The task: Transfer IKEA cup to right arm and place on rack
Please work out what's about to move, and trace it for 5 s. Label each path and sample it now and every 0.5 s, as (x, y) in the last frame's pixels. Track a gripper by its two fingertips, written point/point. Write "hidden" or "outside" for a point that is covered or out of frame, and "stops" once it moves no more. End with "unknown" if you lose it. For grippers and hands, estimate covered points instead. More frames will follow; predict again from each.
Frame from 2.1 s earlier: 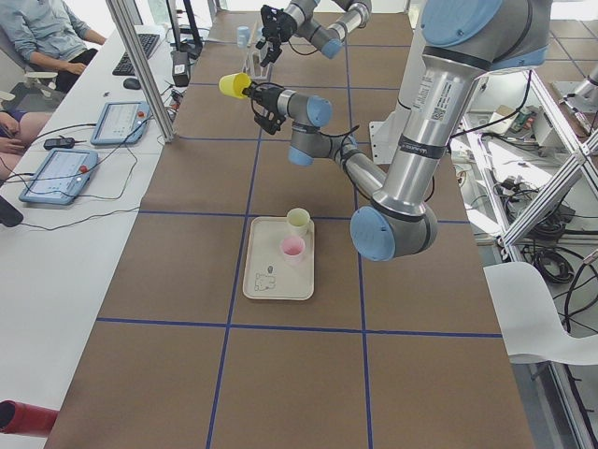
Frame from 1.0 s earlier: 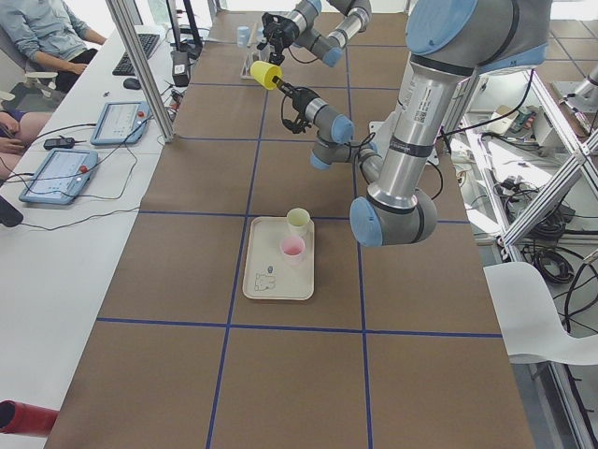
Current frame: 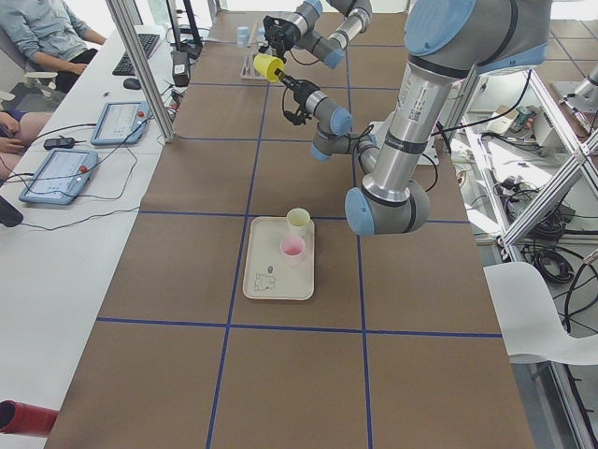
yellow cup: (269, 67) (272, 64) (268, 58) (262, 52) (255, 45) (243, 37) (231, 30) (226, 22) (230, 14) (231, 19) (231, 24)
robot's left gripper: (277, 71)/(276, 71) (280, 68)/(279, 68) (281, 68)/(280, 67) (287, 71)/(277, 60) (288, 77)/(279, 63) (283, 94)/(277, 72) (276, 125)/(271, 99) (275, 155)/(272, 129) (280, 200)/(281, 174) (286, 226)/(290, 200) (287, 229)/(291, 202)
robot's right gripper: (260, 53)/(265, 73) (260, 55)/(265, 74) (259, 58)/(264, 73) (257, 56)/(262, 70) (240, 37)/(245, 52) (227, 30)/(231, 41) (217, 30)/(221, 33) (215, 19)/(216, 14) (221, 17)/(222, 10) (222, 23)/(223, 14) (223, 26)/(223, 18)

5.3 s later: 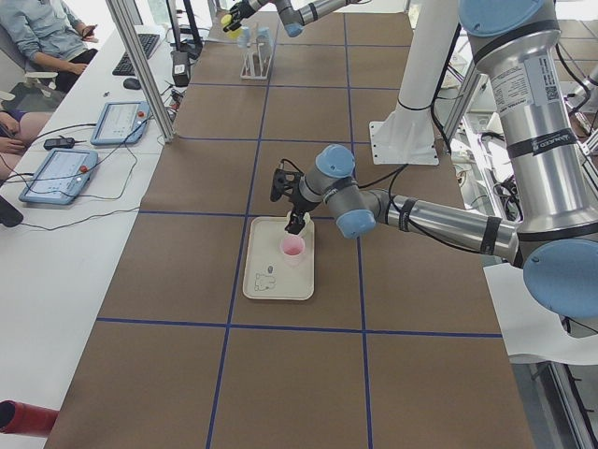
yellow cup: (232, 27) (234, 27) (236, 27) (238, 28) (241, 32) (241, 35) (241, 39) stops
robot's left gripper: (287, 229)/(291, 203) (288, 230)/(291, 204) (288, 230)/(292, 204) (289, 230)/(292, 204) (289, 231)/(292, 205) (289, 230)/(292, 204) (290, 232)/(293, 206) (291, 249)/(297, 224) (292, 261)/(299, 237) (286, 263)/(293, 240) (284, 265)/(290, 246)
robot's right gripper: (224, 30)/(224, 21) (226, 31)/(226, 22) (228, 29)/(228, 21) (230, 32)/(230, 24) (232, 35)/(232, 27) (235, 36)/(235, 24) (233, 33)/(232, 21) (230, 18)/(229, 10) (234, 15)/(235, 13) (233, 16)/(236, 18) (234, 18)/(237, 20)

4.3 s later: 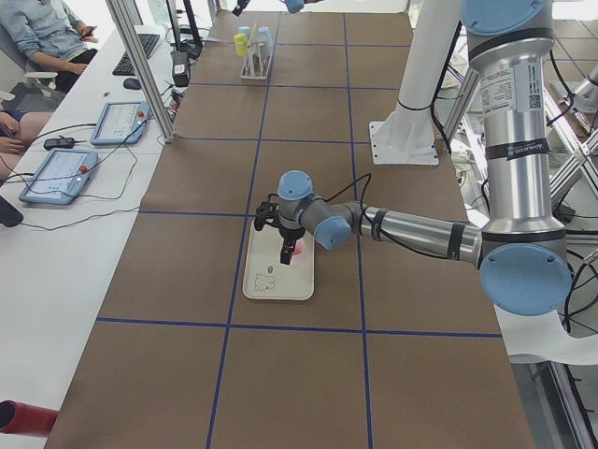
pink cup: (292, 250) (292, 250) (292, 250) (292, 250) (292, 250) (262, 234) (225, 216) (206, 189) (209, 154) (219, 122) (229, 96)
robot's left gripper: (287, 262)/(295, 238) (285, 265)/(291, 243) (284, 265)/(290, 247) (286, 263)/(289, 252) (290, 258)/(290, 256) (275, 259)/(275, 259) (230, 237)/(230, 237) (212, 195)/(212, 195) (221, 160)/(221, 160) (233, 126)/(232, 125) (241, 100)/(241, 100)
robot's right gripper: (234, 14)/(236, 15) (234, 18)/(236, 20) (234, 18)/(237, 20) (234, 19)/(237, 21) (234, 19)/(237, 21) (235, 18)/(237, 21) (237, 23)/(240, 27) (239, 34)/(243, 40) (247, 53)/(253, 64) (259, 64)/(265, 78) (265, 62)/(270, 81)

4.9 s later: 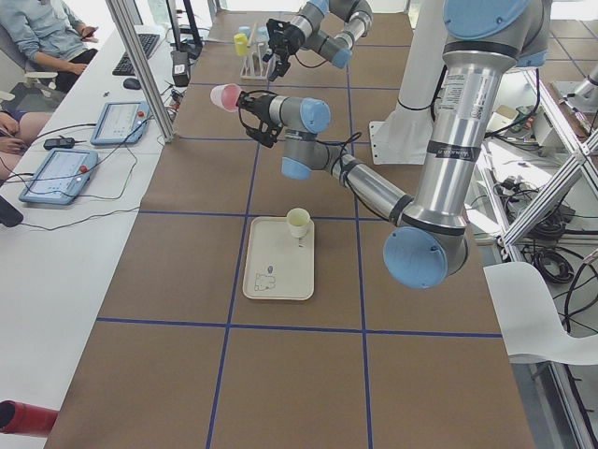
pink cup: (226, 96) (240, 95) (254, 94) (266, 91) (272, 88) (275, 85) (279, 82) (281, 80) stops
robot's left gripper: (238, 105)/(238, 104) (253, 95)/(252, 95) (266, 97)/(266, 97) (277, 95)/(277, 95) (283, 91)/(282, 91) (286, 88)/(286, 88) (290, 85)/(289, 85) (291, 84)/(291, 84) (292, 82)/(292, 82) (293, 83)/(292, 82) (298, 83)/(289, 79)

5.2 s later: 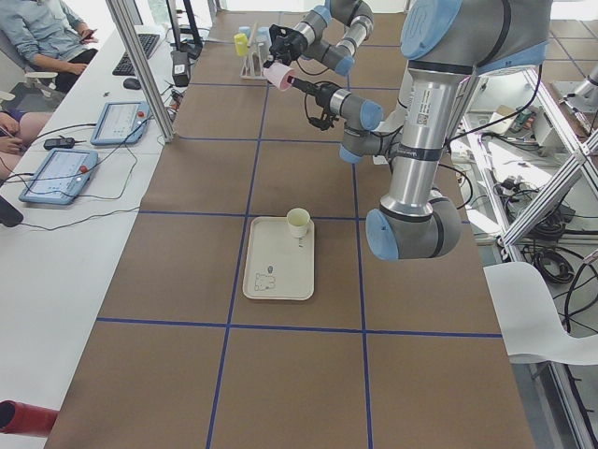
pink cup: (279, 76) (262, 58) (250, 45) (242, 35) (241, 24) (250, 14) (255, 22) (260, 31) (260, 35) stops
robot's left gripper: (302, 85)/(288, 79) (303, 87)/(289, 78) (301, 108)/(290, 90) (291, 128)/(280, 104) (293, 154)/(283, 129) (294, 178)/(286, 152) (299, 195)/(293, 169) stops
robot's right gripper: (264, 68)/(268, 82) (248, 51)/(252, 65) (232, 37)/(236, 48) (228, 30)/(231, 37) (227, 20)/(230, 21) (237, 9)/(239, 5) (247, 21)/(249, 14) (251, 31)/(253, 23) (250, 36)/(252, 27) stops

